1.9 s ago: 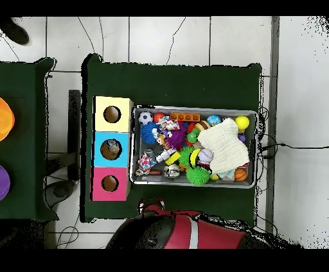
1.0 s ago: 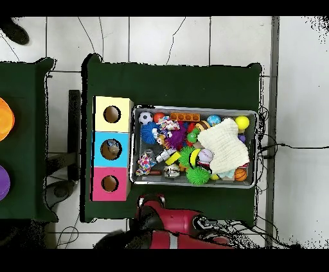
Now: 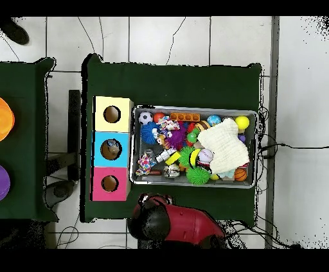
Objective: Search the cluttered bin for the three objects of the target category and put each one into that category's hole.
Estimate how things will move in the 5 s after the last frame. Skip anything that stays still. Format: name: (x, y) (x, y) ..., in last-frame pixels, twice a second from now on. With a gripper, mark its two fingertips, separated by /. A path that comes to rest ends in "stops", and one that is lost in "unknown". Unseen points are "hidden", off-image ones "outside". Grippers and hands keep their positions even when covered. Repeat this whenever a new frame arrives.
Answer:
polka-dot cloth: (146, 164) (146, 164) (146, 164) (146, 163) (146, 162) (147, 162) (147, 162) (148, 162) (155, 164) (170, 168) (180, 171)
shiny silver object: (172, 171) (172, 171) (172, 171) (172, 171) (172, 171) (172, 171) (172, 171) (172, 171) (173, 171) (183, 171) (192, 172)
green spiky ball: (198, 175) (198, 175) (198, 175) (198, 175) (198, 175) (198, 175) (198, 175) (198, 175) (198, 175) (202, 175) (206, 174)
brown toy sausage: (151, 173) (151, 173) (151, 173) (151, 173) (151, 173) hidden hidden hidden (154, 172) (162, 173) (167, 173)
robot gripper: (143, 196)/(168, 197) (134, 193)/(158, 194) (131, 183)/(155, 182) (136, 173)/(156, 174) (140, 168)/(158, 171) (142, 165)/(159, 168) (142, 165)/(159, 168) (143, 165)/(159, 168) (150, 164)/(167, 167) (164, 167)/(181, 169) (175, 171)/(191, 172)

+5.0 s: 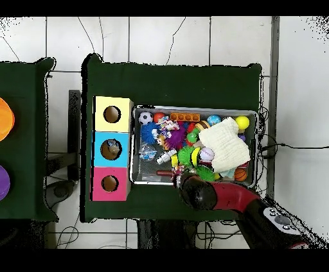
polka-dot cloth: (180, 171) (176, 171) (173, 170) (168, 168) (163, 168) stops
shiny silver object: (192, 172) (191, 172) (189, 172) (186, 173) stops
robot gripper: (175, 171)/(191, 172) (172, 173)/(189, 173) (167, 173)/(184, 172) (161, 173)/(179, 170) (159, 172)/(177, 169) (166, 174)/(186, 170) (158, 177)/(181, 174) (135, 176)/(157, 170) (127, 178)/(148, 174) (130, 178)/(151, 176) (130, 178)/(152, 177)

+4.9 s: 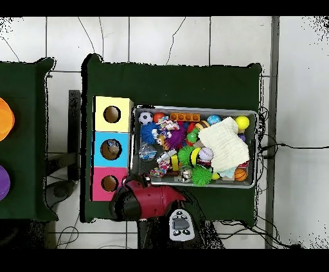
robot gripper: (130, 178)/(151, 177) (132, 179)/(153, 178) (136, 179)/(156, 179) (139, 172)/(157, 173) (141, 168)/(158, 169) (142, 167)/(158, 168) (140, 169)/(158, 170) (137, 171)/(157, 172) (130, 169)/(150, 170) (129, 161)/(149, 162) (131, 156)/(151, 157)

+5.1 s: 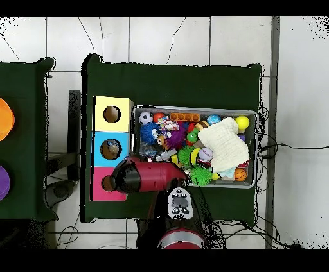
robot gripper: (132, 156)/(152, 156) (134, 146)/(154, 147) (137, 144)/(155, 145) (137, 142)/(155, 143) stops

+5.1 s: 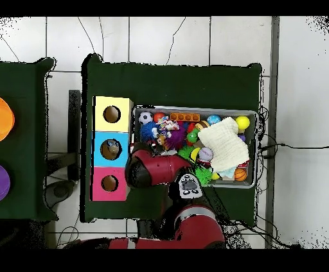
robot gripper: (139, 143)/(156, 143) (139, 144)/(156, 143) (139, 144)/(156, 143) (139, 145)/(156, 144) (139, 149)/(155, 147) (139, 151)/(155, 149) stops

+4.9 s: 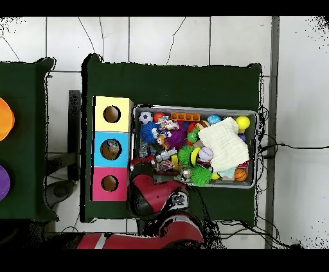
robot gripper: (139, 151)/(154, 148) (139, 151)/(154, 148) (138, 151)/(152, 147) (138, 151)/(152, 147) (139, 147)/(154, 144) (139, 144)/(154, 141) (140, 143)/(155, 140) (141, 142)/(155, 140) (141, 142)/(154, 140) stops

